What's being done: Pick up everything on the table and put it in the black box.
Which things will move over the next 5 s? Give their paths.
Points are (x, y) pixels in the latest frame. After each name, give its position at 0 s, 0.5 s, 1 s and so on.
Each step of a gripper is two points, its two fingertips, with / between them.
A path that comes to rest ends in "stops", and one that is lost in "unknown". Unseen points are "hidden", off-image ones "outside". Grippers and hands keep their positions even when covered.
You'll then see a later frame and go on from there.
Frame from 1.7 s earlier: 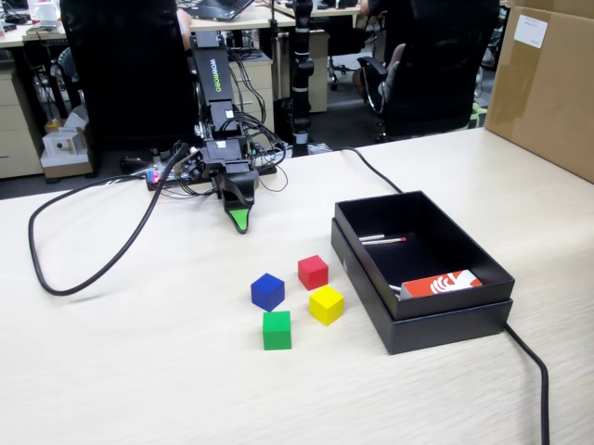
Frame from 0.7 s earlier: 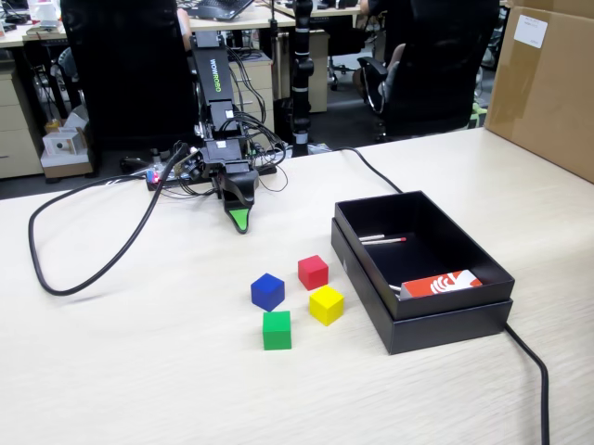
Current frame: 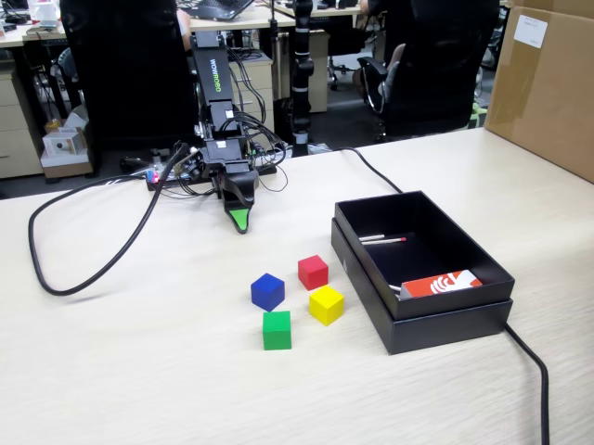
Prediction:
blue cube: (267, 292) (267, 292) (267, 292) (267, 292) (269, 290) (324, 193) (365, 213) (401, 251) stops
red cube: (313, 273) (313, 273) (313, 273) (313, 273) (313, 273) (313, 273) (313, 273) (313, 273) (313, 273) (314, 270) (325, 239)
black robot gripper: (242, 232)/(250, 205) (252, 240)/(264, 227) (263, 248)/(278, 250) (262, 263)/(279, 277) (262, 288)/(268, 295) (311, 198)/(325, 199) (351, 210)/(370, 215) (384, 239)/(405, 248) (341, 236)/(361, 249) (301, 233)/(320, 248) (313, 220)/(330, 232)

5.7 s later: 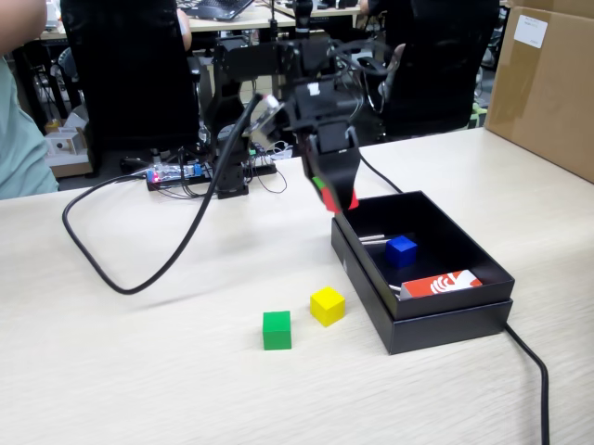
red cube: (340, 197) (372, 232) (381, 260) (382, 266) stops
yellow cube: (328, 306) (328, 306) (328, 306) (328, 306) (328, 306) (328, 306) (332, 236) (384, 220) (399, 228) (401, 235) (401, 235)
black robot gripper: (329, 202)/(344, 210) (366, 235)/(381, 245) (367, 231)/(388, 240) (327, 202)/(349, 197) (308, 247)/(335, 252) (313, 291)/(340, 307) (318, 239)/(339, 247) (373, 222)/(392, 230) (355, 209)/(377, 207) (305, 210)/(325, 201) (267, 275)/(275, 284)

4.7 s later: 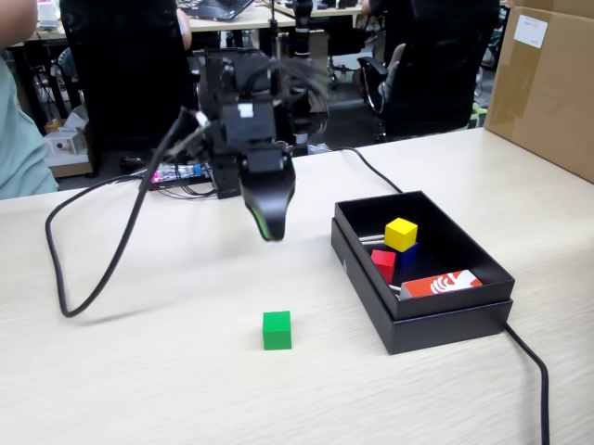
green cube: (277, 330) (277, 330) (277, 330) (321, 203) (375, 195) (388, 236) (393, 248) stops
black robot gripper: (267, 239)/(278, 239) (266, 299)/(274, 314) (272, 326)/(276, 346) (310, 213)/(326, 216) (364, 205)/(384, 206) (379, 239)/(396, 249) (363, 176)/(400, 152) (254, 174)/(255, 141) (246, 221)/(251, 189) (243, 233)/(250, 206) (243, 232)/(250, 205)

